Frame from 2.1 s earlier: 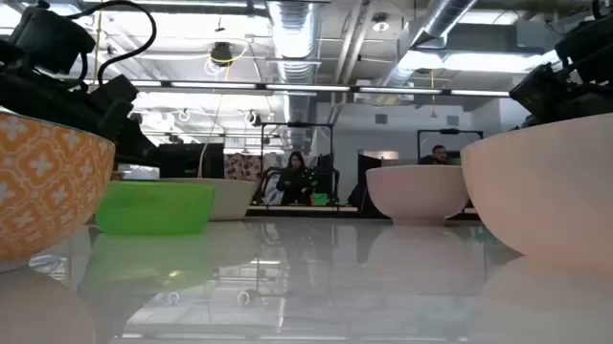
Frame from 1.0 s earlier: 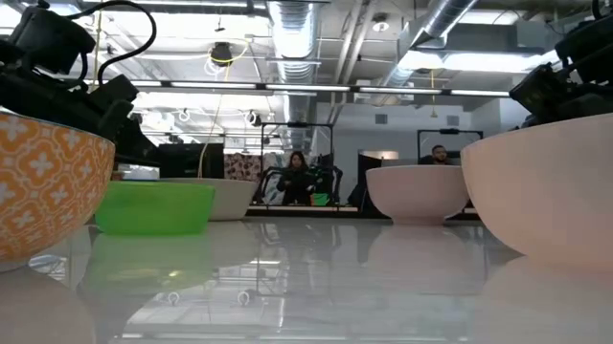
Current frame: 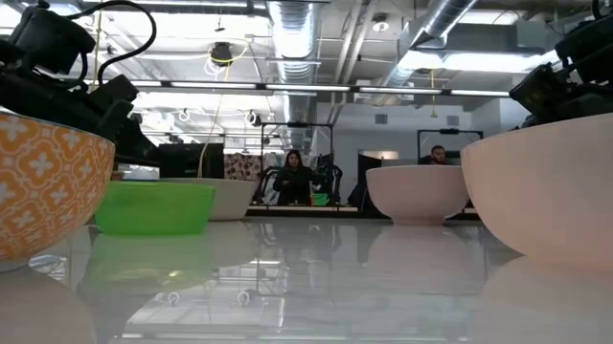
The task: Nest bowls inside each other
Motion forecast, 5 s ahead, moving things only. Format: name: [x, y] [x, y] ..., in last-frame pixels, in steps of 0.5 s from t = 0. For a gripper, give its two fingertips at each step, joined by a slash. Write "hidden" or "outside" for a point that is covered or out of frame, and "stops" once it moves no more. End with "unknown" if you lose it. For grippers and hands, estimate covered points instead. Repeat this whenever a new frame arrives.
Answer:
pale pink plastic bowl: [567, 189] [567, 189] [567, 189] [567, 189] [567, 189] [567, 189] [567, 189] [567, 189] [567, 189] [539, 88] [454, 82]
robot's left gripper: [162, 160]/[166, 159] [162, 160]/[167, 157] [164, 160]/[169, 153] [181, 120]/[181, 111] [182, 98]/[180, 90] [179, 104]/[175, 95] [184, 89]/[180, 81] [184, 90]/[180, 82] [184, 91]/[180, 83] [184, 92]/[181, 83] [185, 88]/[182, 77]
robot's right gripper: [480, 168]/[478, 169] [479, 167]/[478, 168] [468, 141]/[467, 142] [455, 55]/[454, 59] [429, 23]/[427, 28] [484, 50]/[479, 66] [548, 97]/[527, 108] [573, 151]/[547, 155] [568, 200]/[549, 201] [521, 136]/[520, 136] [444, 88]/[444, 88]

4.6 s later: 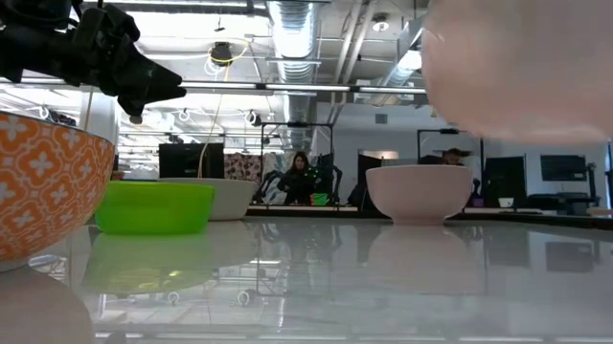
pale pink plastic bowl: [532, 63] [435, 87] [413, 131] [419, 174] [418, 181] [413, 184] stops
robot's left gripper: [184, 92]/[181, 83] [185, 88]/[182, 77] [183, 95]/[181, 83] [180, 103]/[178, 91] [180, 103]/[178, 91] [180, 102]/[178, 91] [180, 101]/[178, 90] [180, 101]/[178, 89] [180, 102]/[178, 91] stops
robot's right gripper: [503, 107]/[503, 108] [439, 98]/[439, 98] [434, 144]/[435, 144] [443, 174]/[444, 174] [441, 180]/[446, 181] [434, 164]/[440, 166] [432, 147]/[436, 148] [434, 172]/[435, 173] [388, 152]/[389, 152] [374, 166]/[374, 166] [410, 132]/[410, 132]

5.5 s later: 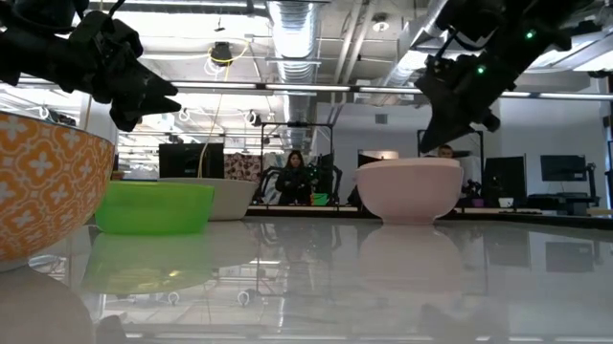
beige bowl: [207, 199] [207, 199] [207, 199] [207, 199] [207, 199] [207, 199] [207, 199] [208, 189] [230, 148] [302, 132] [387, 126]
robot's left gripper: [179, 105]/[176, 94] [179, 105]/[176, 93] [179, 105]/[176, 93] [179, 103]/[177, 92] [179, 102]/[176, 90] [180, 100]/[176, 87] [180, 99]/[176, 87] [180, 96]/[176, 84] [180, 88]/[174, 74] stops
robot's right gripper: [421, 147]/[421, 147] [430, 154]/[430, 154] [423, 149]/[424, 149] [339, 100]/[339, 100] [262, 122]/[272, 126] [251, 169]/[273, 178] [241, 176]/[263, 184] [252, 183]/[255, 184] [263, 141]/[263, 141] [351, 87]/[351, 87] [418, 117]/[418, 117]

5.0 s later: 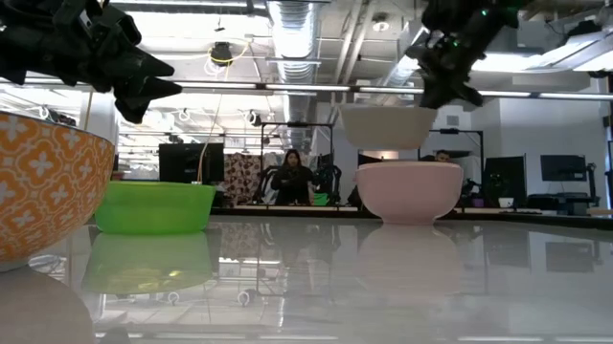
beige bowl: [387, 126] [397, 148] [405, 162] [408, 177] stops
robot's right gripper: [418, 117]/[418, 117] [429, 135]/[429, 135] [435, 151]/[435, 151] [434, 151]/[441, 154] [417, 130]/[426, 135] [396, 156]/[397, 156] [399, 157]/[399, 157] [412, 166]/[412, 166] [402, 149]/[403, 149] [365, 80]/[365, 80] outside

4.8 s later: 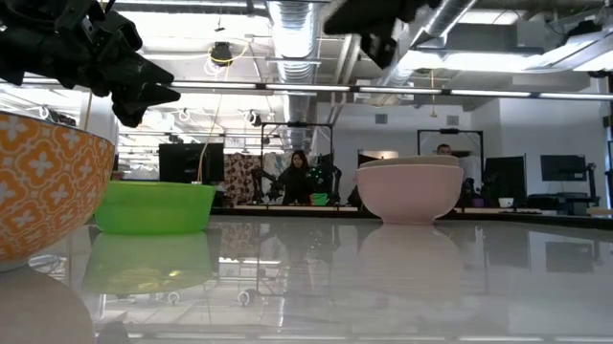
orange patterned bowl: [35, 187] [35, 187] [35, 187] [35, 187] [35, 187] [45, 193] [77, 119] [157, 54] [292, 79] [399, 106] [394, 130]
robot's right gripper: [334, 20]/[334, 22] outside [116, 2]/[142, 54] [76, 26]/[124, 88] [54, 132]/[113, 169] [80, 176]/[100, 186] [75, 152]/[79, 155] [213, 16]/[214, 20] [355, 61]/[356, 63] [406, 120]/[407, 120] [404, 139]/[405, 139]

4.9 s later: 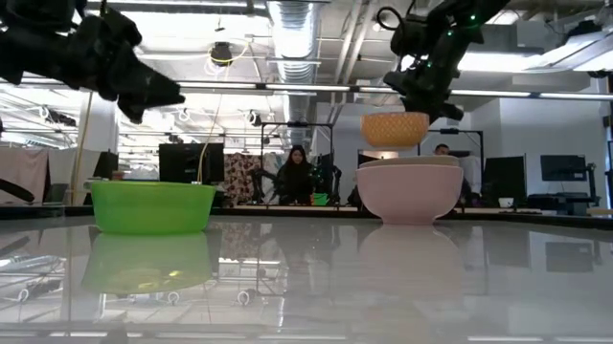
orange patterned bowl: [395, 131] [393, 126] [398, 142] [403, 161] [405, 173] hidden hidden hidden hidden hidden hidden
robot's left gripper: [182, 98]/[179, 90] [167, 76]/[162, 68] [167, 89]/[163, 82] [168, 84]/[163, 75] [167, 88]/[163, 81] [164, 111]/[160, 105] stops
robot's right gripper: [404, 140]/[405, 140] [402, 135]/[403, 136] [412, 151]/[414, 152] [415, 162]/[416, 162] [420, 173]/[422, 173] [418, 172]/[424, 173] [421, 173]/[427, 174] [417, 172]/[430, 175] [396, 136]/[409, 141] [324, 80]/[335, 94] [229, 113]/[247, 128]

